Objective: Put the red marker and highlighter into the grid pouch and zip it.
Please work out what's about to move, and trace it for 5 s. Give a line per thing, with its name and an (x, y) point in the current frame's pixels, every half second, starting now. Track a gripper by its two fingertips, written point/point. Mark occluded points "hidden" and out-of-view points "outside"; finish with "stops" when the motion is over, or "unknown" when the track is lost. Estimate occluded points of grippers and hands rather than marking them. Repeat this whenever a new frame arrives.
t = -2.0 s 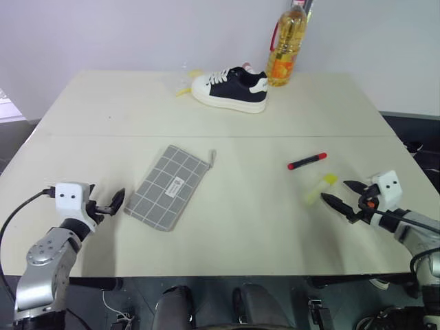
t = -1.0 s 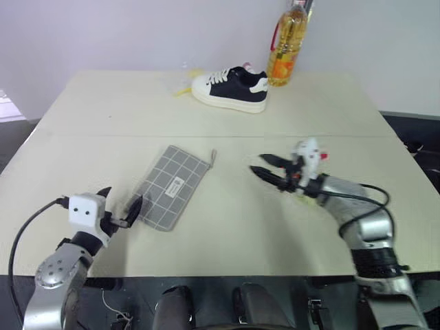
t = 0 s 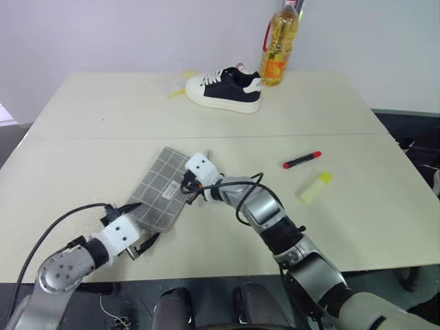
gray grid zipper pouch: (162, 189) (163, 184) (174, 183) (186, 182) (194, 177) (204, 174) (201, 176) (206, 174) (208, 170) (221, 162) (230, 144)
left gripper: (142, 203)/(160, 232) (155, 209)/(155, 217) (163, 206)/(165, 212) (171, 203)/(175, 207) (179, 195)/(185, 198) (195, 197)/(201, 201) (186, 197)/(191, 200) (188, 194)/(194, 197) (194, 193)/(199, 197) (210, 185)/(216, 188) (217, 176)/(222, 178)
right gripper: (184, 181)/(187, 176) (184, 181)/(186, 176) (199, 175)/(202, 171) (215, 169)/(218, 166) (225, 165)/(228, 162) (234, 164)/(237, 160) (234, 167)/(246, 155) (228, 166)/(240, 153) (234, 161)/(237, 157) (236, 168)/(238, 165) (233, 174)/(236, 172)

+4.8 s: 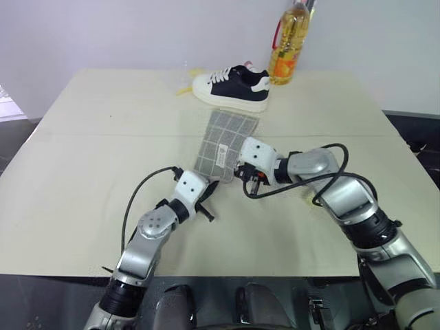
gray grid zipper pouch: (225, 146) (236, 142) (249, 153) (255, 157) (241, 153) (231, 152) (233, 154) (234, 156) (233, 157) (228, 156) (224, 155)
red and black marker: hidden hidden (311, 162) (311, 162) (311, 162) (311, 162) (311, 162) (314, 165) (314, 167) (293, 152) (275, 140)
yellow highlighter: (323, 190) (323, 190) (323, 190) (323, 190) (323, 190) (323, 190) (323, 190) (323, 190) (324, 193) (326, 197) (327, 199)
left gripper: (214, 179)/(219, 181) (221, 173)/(227, 175) (223, 168)/(227, 171) (225, 167)/(229, 170) (217, 165)/(221, 168) (209, 166)/(214, 168) (211, 169)/(215, 171) (211, 172)/(216, 174) (211, 172)/(215, 175) (205, 172)/(209, 174) (201, 172)/(204, 174)
right gripper: (234, 174)/(236, 171) (233, 175)/(235, 173) (229, 180)/(231, 177) (227, 181)/(229, 179) (254, 173)/(263, 157) (288, 161)/(306, 141) (296, 164)/(313, 143) (301, 170)/(312, 154) (300, 168)/(303, 163) (277, 152)/(279, 148) (258, 140)/(259, 136)

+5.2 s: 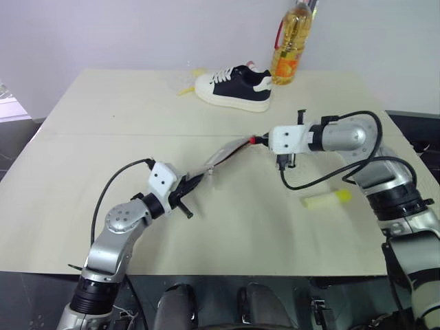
gray grid zipper pouch: (224, 155) (229, 157) (234, 160) (239, 163) (245, 164) (250, 168) (248, 166) (246, 163) (244, 162) (244, 163) (242, 151)
red and black marker: (272, 141) (261, 147) (252, 154) (245, 159) hidden hidden hidden hidden hidden hidden hidden
yellow highlighter: (327, 199) (327, 199) (327, 199) (327, 199) (327, 199) (327, 199) (311, 183) (291, 163) (273, 155) (256, 162) (245, 151)
left gripper: (201, 173)/(205, 175) (207, 176)/(211, 177) (210, 177)/(213, 179) (212, 178)/(216, 180) (218, 181)/(221, 184) (223, 184)/(227, 186) (222, 182)/(225, 184) (220, 179)/(223, 181) (219, 178)/(222, 180) (220, 181)/(224, 182) (221, 168)/(225, 170)
right gripper: (256, 142)/(256, 138) (247, 151)/(247, 147) (241, 162)/(238, 157) (235, 170)/(230, 164) (304, 185)/(301, 159) (324, 205)/(320, 188) (305, 188)/(303, 177) (281, 168)/(280, 159) (262, 161)/(260, 152) (248, 171)/(245, 159) (246, 166)/(248, 147)

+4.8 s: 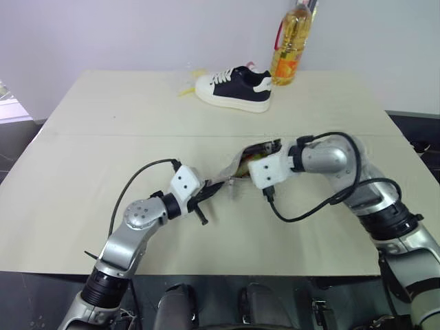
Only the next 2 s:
gray grid zipper pouch: (245, 162) (237, 134) (235, 141) (233, 149) (232, 152)
yellow highlighter: (250, 164) (238, 133) hidden hidden hidden
left gripper: (222, 180)/(225, 182) (220, 151)/(223, 153) (215, 159)/(218, 161) (210, 168)/(213, 170) (208, 171)/(211, 173)
right gripper: (244, 173)/(242, 155) (249, 155)/(256, 135) (262, 141)/(267, 129) (275, 127)/(277, 122) (279, 122)/(280, 120)

